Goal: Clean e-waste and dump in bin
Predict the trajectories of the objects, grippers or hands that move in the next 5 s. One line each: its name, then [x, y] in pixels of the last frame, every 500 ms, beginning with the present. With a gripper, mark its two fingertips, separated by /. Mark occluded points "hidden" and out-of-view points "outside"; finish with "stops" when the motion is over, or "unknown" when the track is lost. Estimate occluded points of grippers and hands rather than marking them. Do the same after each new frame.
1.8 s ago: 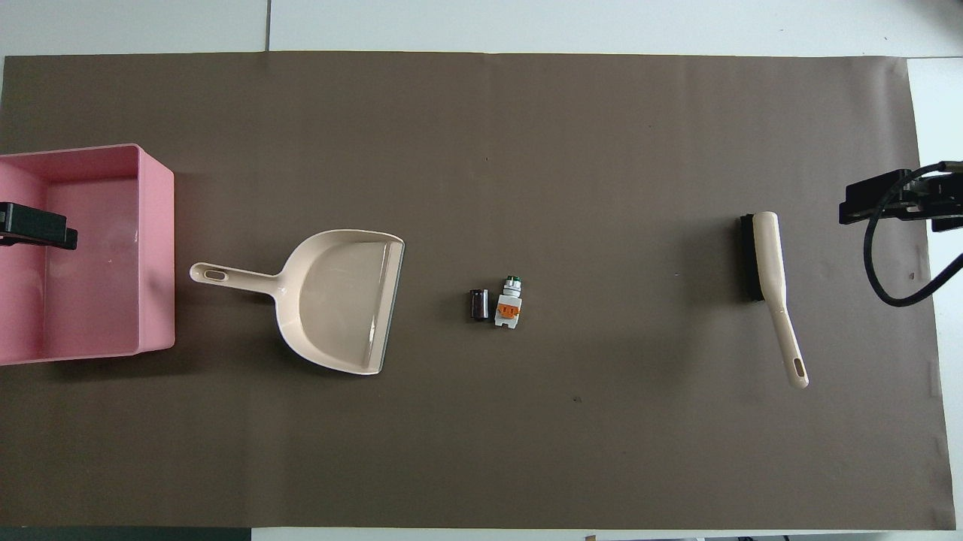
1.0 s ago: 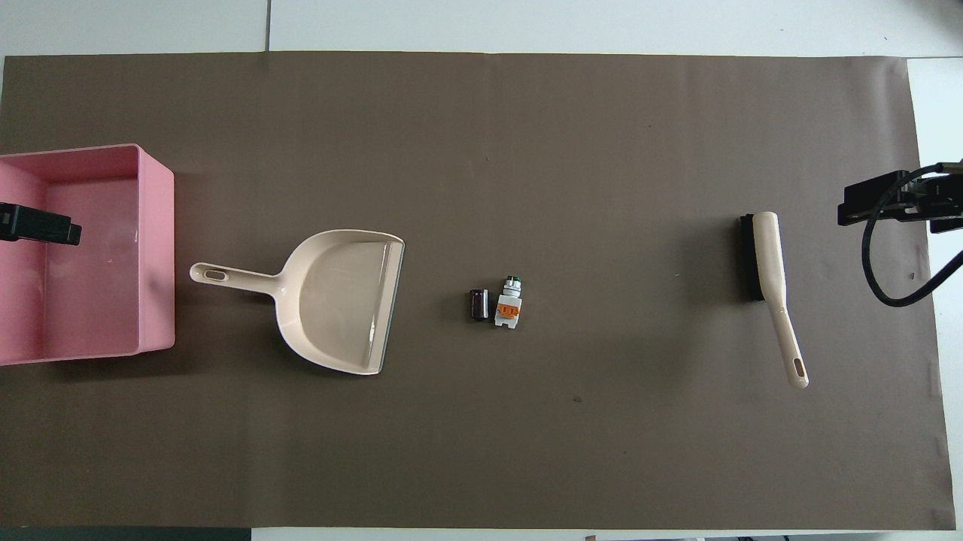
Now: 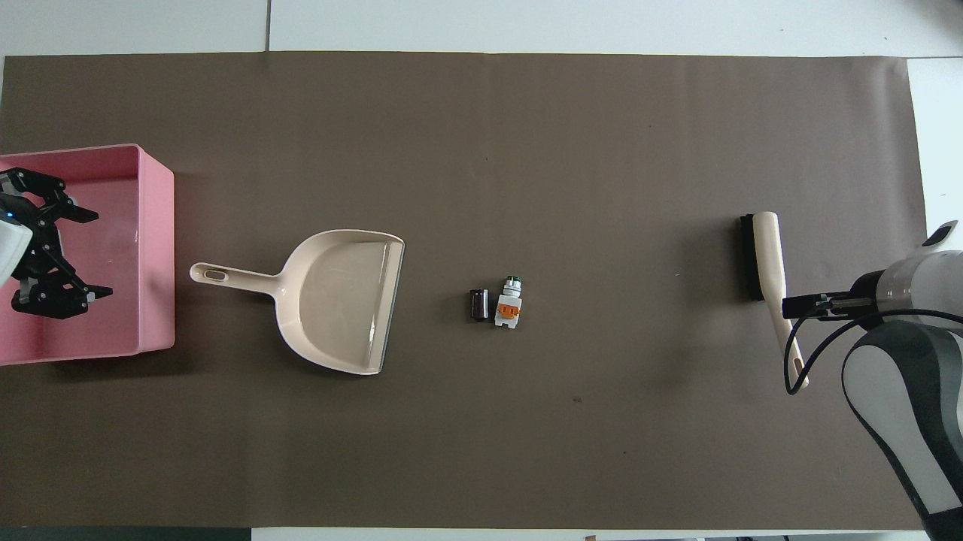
beige dustpan: [319, 299] [319, 299] [319, 299] [319, 299] [319, 299] [319, 291] [320, 300] [346, 306] [366, 308] stops
beige hand brush with black bristles: [772, 289] [772, 289] [772, 289] [770, 287] [760, 270] [731, 258] [676, 276] [613, 318] [564, 339] [500, 345] [442, 344]
black cylindrical capacitor: [479, 305] [479, 305] [479, 305] [479, 305] [479, 305] [479, 305] [479, 305] [479, 305] [479, 305] [442, 308] [388, 315]
white push-button switch with orange and green parts: [509, 304] [509, 304] [509, 304] [509, 304] [509, 304] [509, 304] [509, 304] [509, 304] [509, 304] [468, 307] [414, 312]
robot's left gripper: [97, 288]/[83, 218] [175, 306]/[179, 241] [228, 312]/[238, 254] [244, 301]/[250, 249] [249, 306]/[254, 256] [259, 292]/[260, 273] [260, 303]/[261, 284] [286, 306]/[288, 286] [312, 310]/[314, 290] stops
robot's right gripper: [848, 309]/[786, 310] [820, 333]/[763, 337] [816, 340]/[767, 345] [791, 342]/[776, 343] [784, 329]/[768, 330] [746, 316]/[730, 317] [702, 329]/[686, 331] [623, 372]/[607, 373] [577, 398]/[561, 399] [532, 397]/[517, 400] [446, 396]/[430, 399]

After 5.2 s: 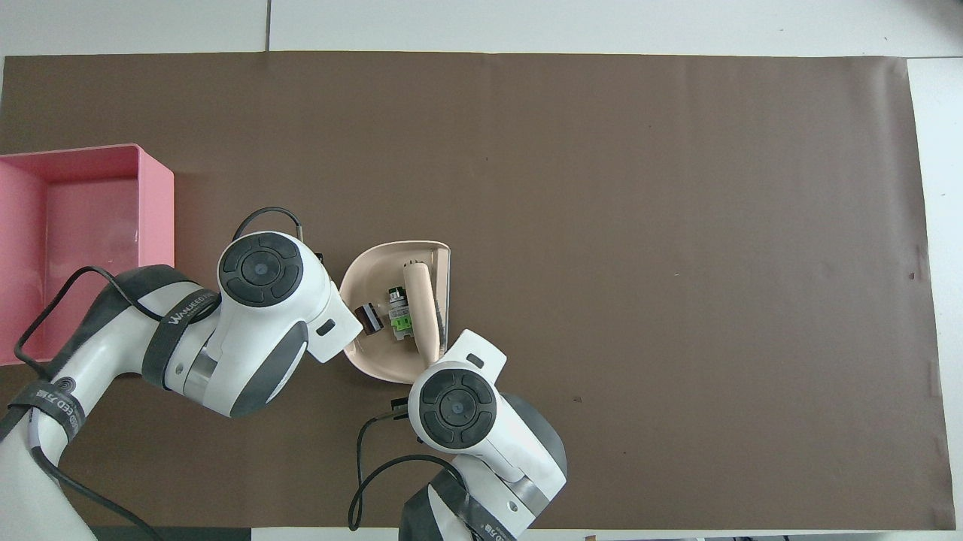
beige dustpan: [372, 310] [364, 306] [348, 298] [266, 280] [130, 257] [25, 264] [8, 276] [12, 285] [17, 286] [147, 288] [278, 305]
beige hand brush with black bristles: [426, 341] [454, 352] [574, 324] [715, 276] [796, 260] [792, 269] [786, 276] stops
black cylindrical capacitor: [369, 319] [370, 308] [358, 299] [268, 286] [116, 275] [12, 280] hidden [108, 269] [108, 269] hidden hidden
white push-button switch with orange and green parts: [399, 314] [394, 309] [381, 301] [301, 284] [162, 264] [36, 273] [2, 286] hidden hidden hidden hidden
robot's left gripper: [311, 314]/[312, 294] [300, 303]/[302, 283] [292, 298]/[294, 279] [215, 287]/[216, 266] [37, 273]/[36, 249] outside outside outside outside [45, 276]/[51, 252] [210, 297]/[215, 277]
robot's right gripper: [444, 396]/[429, 399] [465, 417]/[448, 420] [579, 393]/[561, 393] [744, 338]/[726, 338] [829, 313]/[812, 315] [814, 322]/[799, 324] [807, 331]/[792, 332] [820, 327]/[784, 329] [878, 275]/[815, 281] [909, 244]/[832, 240] outside/[917, 229]

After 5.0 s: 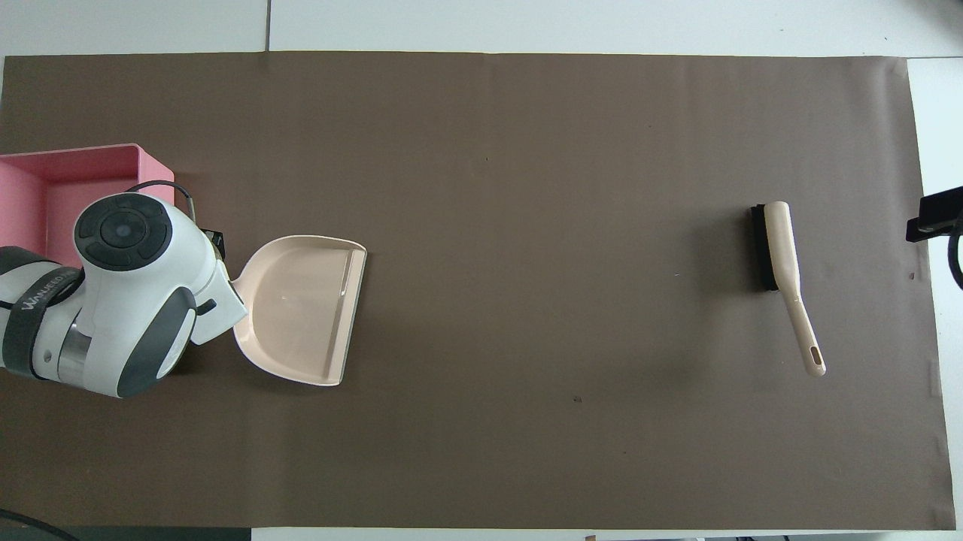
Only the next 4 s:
beige dustpan: [277, 305] [300, 306] [308, 307] stops
robot's left gripper: [206, 297]/[211, 276] [238, 300]/[241, 280] [237, 312]/[237, 267] [210, 324]/[159, 290] [181, 265]/[114, 262] [73, 236]/outside [50, 273]/outside [50, 273]/outside [51, 253]/outside
robot's right gripper: outside/[918, 229] outside/[918, 226] outside/[900, 232] outside/[885, 240] stops

